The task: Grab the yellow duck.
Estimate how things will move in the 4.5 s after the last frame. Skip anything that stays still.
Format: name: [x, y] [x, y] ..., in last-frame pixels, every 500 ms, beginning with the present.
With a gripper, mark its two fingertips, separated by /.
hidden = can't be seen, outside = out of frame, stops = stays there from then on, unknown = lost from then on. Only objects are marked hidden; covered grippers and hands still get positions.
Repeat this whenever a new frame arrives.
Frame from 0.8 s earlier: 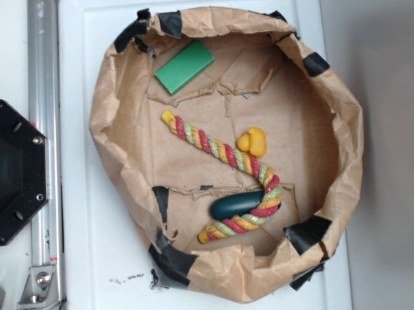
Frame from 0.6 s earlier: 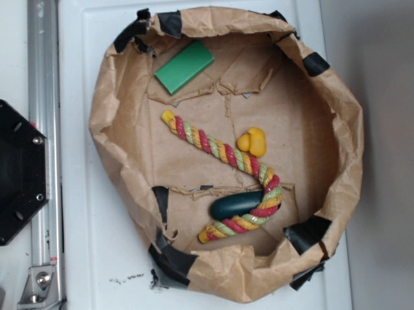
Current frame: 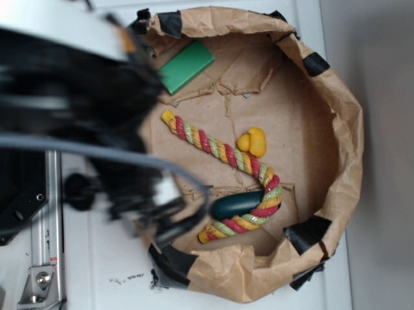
dark green oval toy: [245, 205] [245, 205] [245, 205] [245, 205] [245, 205] [245, 205] [245, 205] [244, 207] [242, 212] [241, 214]
black robot gripper: [116, 103]/[116, 178] [205, 90]/[205, 158] [233, 87]/[233, 152] [248, 94]/[248, 153] [252, 103]/[252, 154] [255, 107]/[255, 157] [258, 111]/[258, 159] [258, 114]/[258, 153] [258, 116]/[258, 141] [257, 116]/[257, 137]

